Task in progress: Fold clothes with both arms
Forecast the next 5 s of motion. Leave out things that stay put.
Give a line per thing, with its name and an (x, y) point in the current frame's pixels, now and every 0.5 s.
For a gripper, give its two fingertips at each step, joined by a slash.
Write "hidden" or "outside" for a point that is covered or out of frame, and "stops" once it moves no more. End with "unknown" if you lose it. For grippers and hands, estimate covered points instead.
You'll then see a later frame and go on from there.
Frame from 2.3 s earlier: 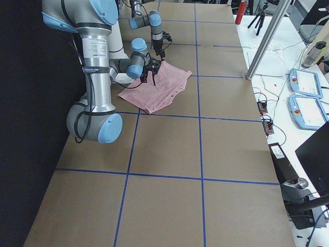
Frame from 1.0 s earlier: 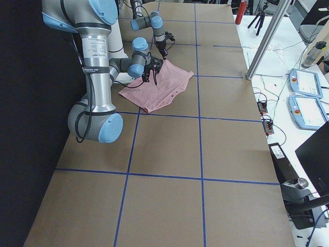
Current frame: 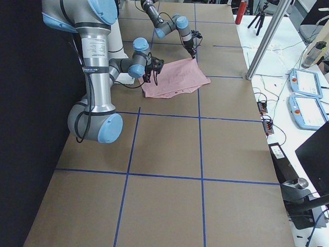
pink shirt: (175, 79) (179, 78) (183, 76) (187, 76) stops
robot's left gripper: (195, 59)/(195, 59) (206, 62)/(206, 62) (211, 63)/(211, 63) (213, 62)/(214, 62) (203, 57)/(208, 59) (179, 54)/(184, 57) (157, 58)/(164, 62) (153, 60)/(159, 64) (152, 61)/(158, 65) (154, 63)/(155, 64) (153, 60)/(154, 61)
robot's right gripper: (154, 71)/(150, 82) (156, 73)/(151, 83) (157, 73)/(152, 84) (157, 74)/(152, 85) (159, 76)/(154, 87) (159, 78)/(156, 89) stops

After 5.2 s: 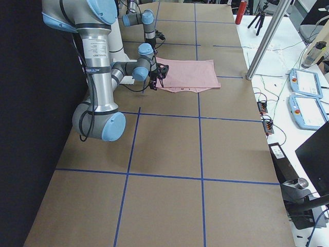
pink shirt: (186, 75) (186, 75) (186, 75) (186, 75) (186, 75) (185, 75) (183, 75) (182, 74) (183, 74) (189, 75) (193, 75)
robot's left gripper: (153, 60)/(153, 60) (153, 60)/(153, 60) (153, 60)/(153, 60) (153, 60)/(153, 60) (153, 60)/(153, 60) (153, 60)/(153, 60) (150, 57)/(151, 57) (147, 53)/(147, 53) (164, 53)/(165, 53) (178, 54)/(178, 54) (203, 52)/(205, 53)
robot's right gripper: (160, 80)/(156, 90) (163, 79)/(156, 88) (162, 82)/(156, 89) (161, 83)/(156, 89) (159, 85)/(159, 85) (160, 82)/(159, 83) (157, 80)/(157, 80) (154, 77)/(154, 77) (169, 75)/(169, 75) (184, 76)/(184, 76) (208, 78)/(207, 79)

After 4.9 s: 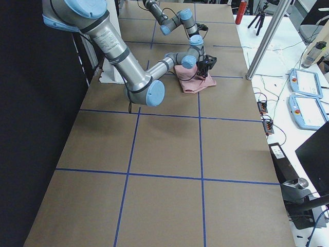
robot's left gripper: (199, 54)/(200, 55) (210, 44)/(215, 46) (208, 36)/(212, 38) (202, 16)/(203, 19) outside/(195, 4) outside/(190, 3) outside/(189, 4) outside/(187, 3) stops
robot's right gripper: (204, 76)/(203, 77) (219, 80)/(216, 87) (231, 86)/(227, 96) (223, 120)/(226, 133) (201, 152)/(204, 169) (195, 152)/(197, 171) (192, 153)/(194, 172) (191, 155)/(193, 173) (192, 154)/(193, 172) (192, 149)/(191, 167) (190, 150)/(189, 168)

